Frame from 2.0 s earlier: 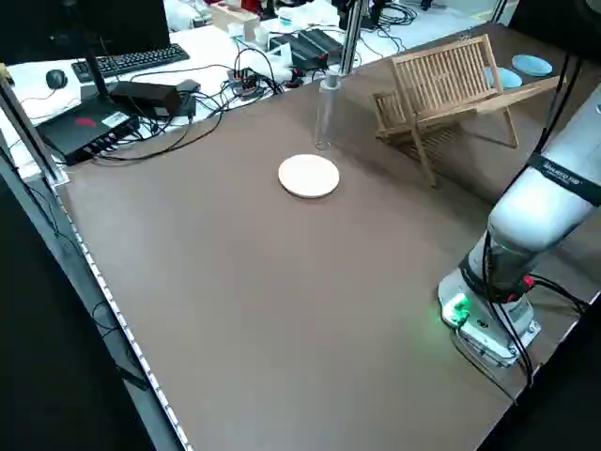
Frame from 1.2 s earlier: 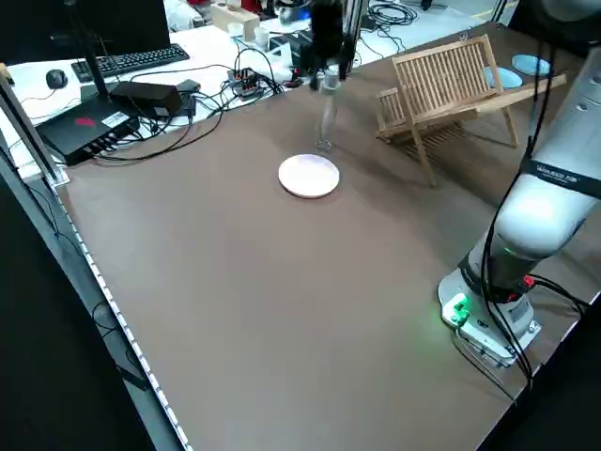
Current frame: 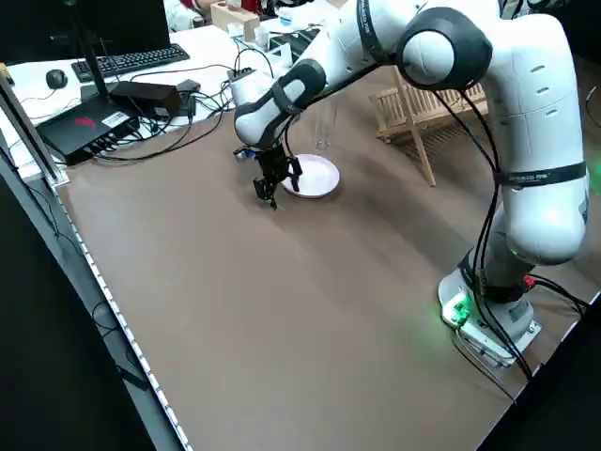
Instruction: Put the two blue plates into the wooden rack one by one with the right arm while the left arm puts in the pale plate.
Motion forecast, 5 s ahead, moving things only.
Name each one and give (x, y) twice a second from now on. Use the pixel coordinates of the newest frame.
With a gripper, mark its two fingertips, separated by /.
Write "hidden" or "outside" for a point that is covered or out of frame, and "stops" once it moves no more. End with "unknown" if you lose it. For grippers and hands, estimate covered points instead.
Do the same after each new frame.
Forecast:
pale plate: (309, 176) (310, 180) (335, 166) (372, 142) (416, 110) (460, 77) (459, 87) (459, 97) (458, 105) stops
left gripper: (274, 208)/(297, 190) (283, 198)/(292, 190) (309, 177)/(312, 172) (343, 148)/(346, 143) (386, 120)/(390, 114) (432, 92)/(436, 88) (435, 96)/(439, 90) (437, 100)/(443, 93) (434, 100)/(442, 93) (390, 77)/(407, 69) (347, 53)/(373, 45)

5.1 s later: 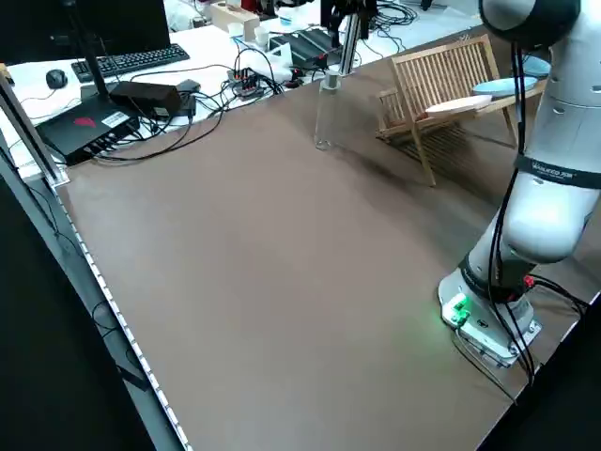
blue plate: (532, 65) (532, 65) (532, 65) (532, 65) (532, 65) (532, 65) (543, 58) (557, 49) (567, 33) (575, 25) (577, 34)
left gripper: (335, 47)/(364, 39) (338, 26)/(367, 19) outside outside outside outside outside outside outside outside outside
right gripper: outside outside outside outside (545, 59)/(559, 62) (542, 62)/(554, 68) (551, 54)/(559, 59) (564, 43)/(567, 47) (574, 29)/(577, 32) (583, 20)/(585, 24) (587, 23)/(590, 27)

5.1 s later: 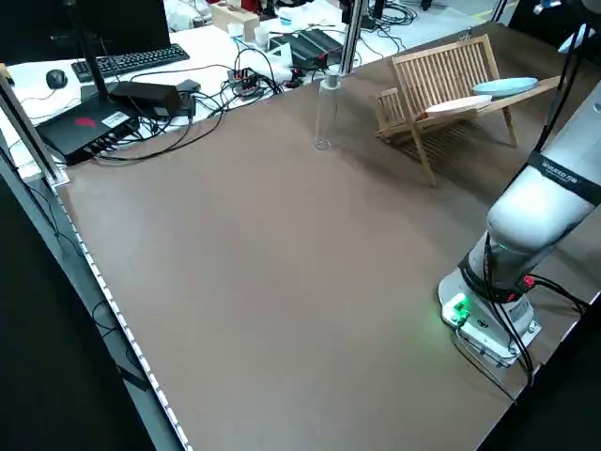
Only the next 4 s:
blue plate: (578, 36) (556, 46) (540, 56) (527, 66) (517, 74) (508, 81) (503, 85) stops
right gripper: (588, 23)/(591, 28) (572, 26)/(576, 31) (560, 34)/(564, 39) (549, 44)/(553, 49) (539, 47)/(545, 51) (531, 45)/(540, 46) (526, 43)/(537, 43) outside outside

